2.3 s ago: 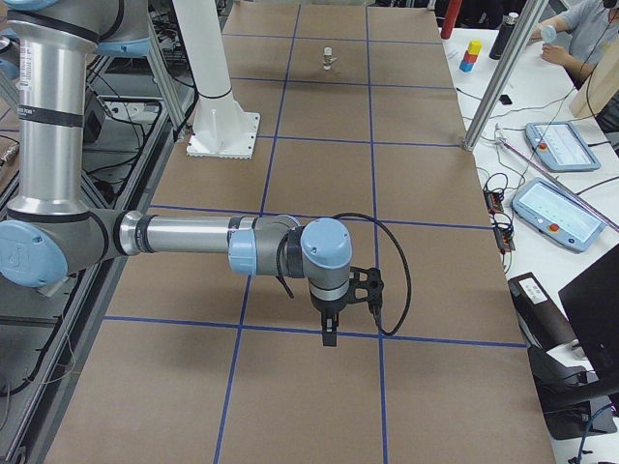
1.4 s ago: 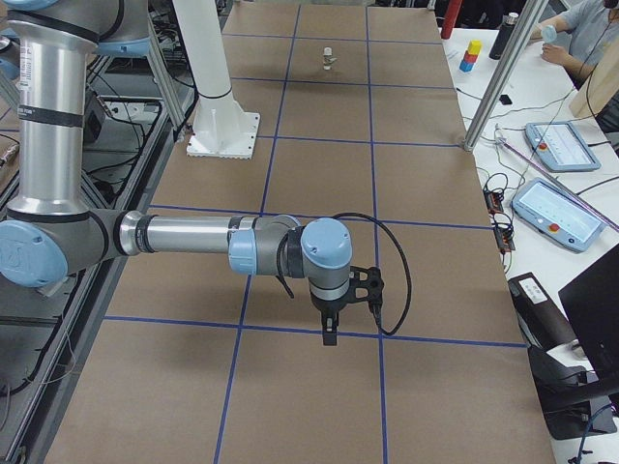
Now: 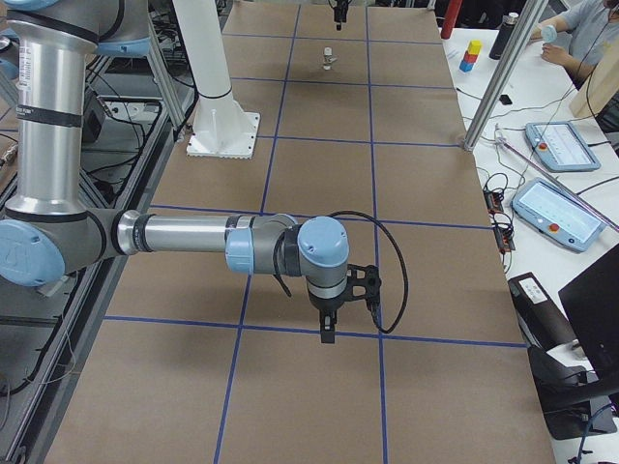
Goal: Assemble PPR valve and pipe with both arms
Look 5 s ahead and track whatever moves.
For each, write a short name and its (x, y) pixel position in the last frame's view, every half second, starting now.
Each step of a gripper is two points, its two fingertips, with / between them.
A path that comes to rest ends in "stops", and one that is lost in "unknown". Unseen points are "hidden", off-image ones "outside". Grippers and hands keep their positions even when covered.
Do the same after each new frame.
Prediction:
white PPR valve with handle: (328, 59) (328, 59) (328, 59) (328, 59) (328, 59) (328, 58) (328, 57) (329, 63) (330, 84) (330, 115) (331, 128)
robot's left gripper: (341, 26)/(336, 34) (333, 45)/(328, 54) (328, 52)/(323, 61) (327, 54)/(322, 63) (327, 55)/(323, 63) (326, 58)/(323, 63) (326, 58)/(324, 62) (329, 58)/(326, 63) (321, 81)/(320, 86) (322, 114)/(323, 121) (329, 127)/(330, 134)

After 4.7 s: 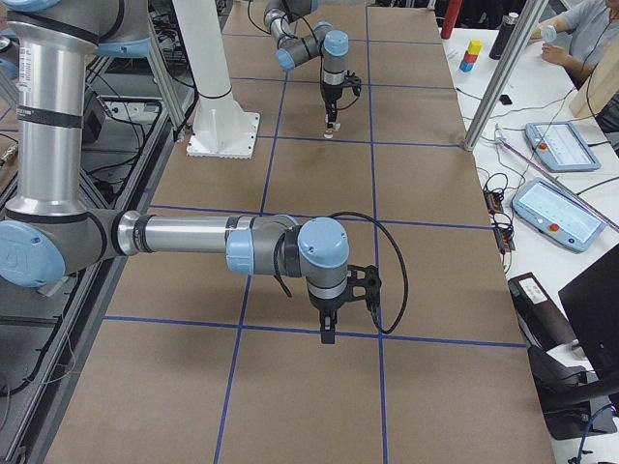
robot's left gripper: (326, 123)/(327, 130) (330, 128)/(331, 135) (330, 128)/(331, 135) (331, 125)/(331, 136) (333, 113)/(334, 126) (334, 73)/(332, 84) (343, 34)/(336, 45) (350, 8)/(340, 15) stops
robot's right gripper: (330, 300)/(330, 336) (330, 300)/(330, 336) (330, 299)/(330, 335) (330, 299)/(330, 335) (330, 296)/(330, 332) (330, 282)/(333, 317) (332, 259)/(333, 291) (335, 240)/(334, 269) (332, 238)/(329, 264) (327, 239)/(326, 263) (323, 243)/(322, 265)

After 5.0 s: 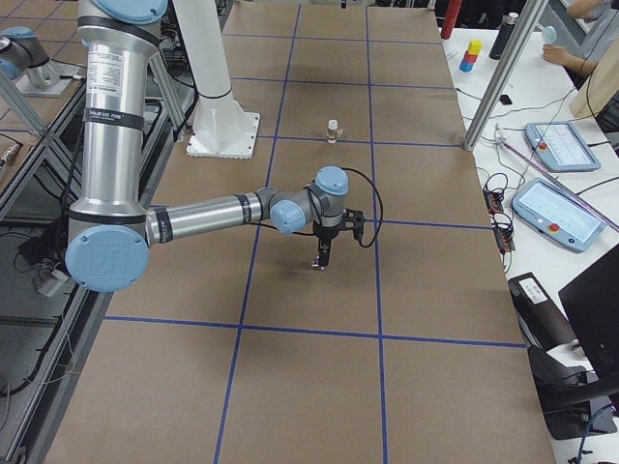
small metal pipe fitting: (318, 264) (318, 264) (319, 262) (329, 240) (338, 217) (340, 181) (341, 145) (339, 129) (336, 115) stops
robot's left gripper: (350, 5)/(340, 12) (350, 5)/(340, 13) (350, 5)/(340, 12) (350, 5)/(340, 13) outside/(342, 4) outside/(348, 1) stops
robot's right gripper: (323, 242)/(323, 265) (322, 248)/(321, 268) (322, 254)/(321, 265) (325, 243)/(325, 251) (344, 209)/(343, 216) (352, 164)/(350, 171) (346, 133)/(343, 138) (344, 113)/(341, 117) (341, 109)/(339, 113) (339, 111)/(336, 115) (337, 112)/(333, 116)

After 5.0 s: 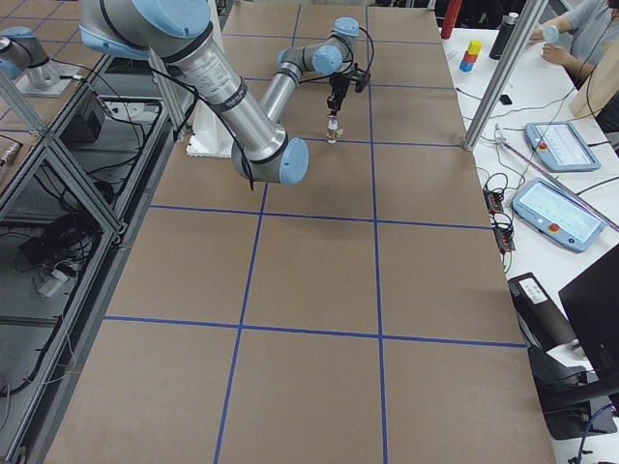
robot's left gripper: outside/(347, 3) outside/(347, 3) outside/(347, 3) outside/(347, 3) outside/(347, 3) outside/(347, 3) outside/(347, 3) outside/(347, 3) outside/(342, 4) outside outside
robot's right gripper: (337, 112)/(334, 116) (336, 112)/(333, 116) (336, 112)/(333, 116) (335, 113)/(332, 117) (336, 114)/(333, 118) (336, 115)/(334, 119) (337, 115)/(334, 120) (342, 106)/(333, 120) (369, 98)/(359, 114) (395, 129)/(390, 149) (393, 209)/(398, 234)

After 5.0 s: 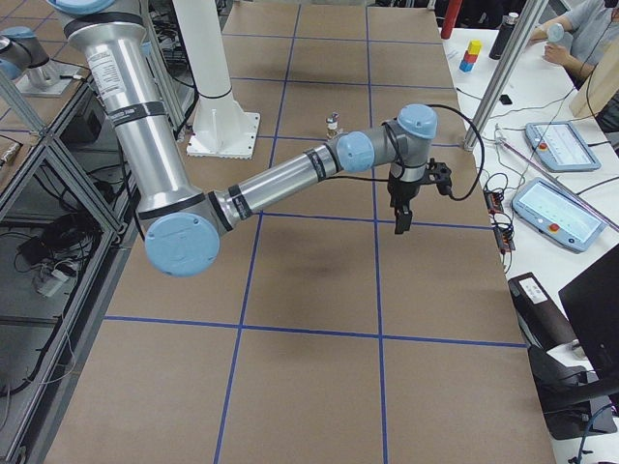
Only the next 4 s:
robot's right gripper: (395, 204)/(399, 228) (360, 278)/(369, 309) (326, 313)/(328, 349) (323, 305)/(324, 342) (325, 299)/(326, 335) stops

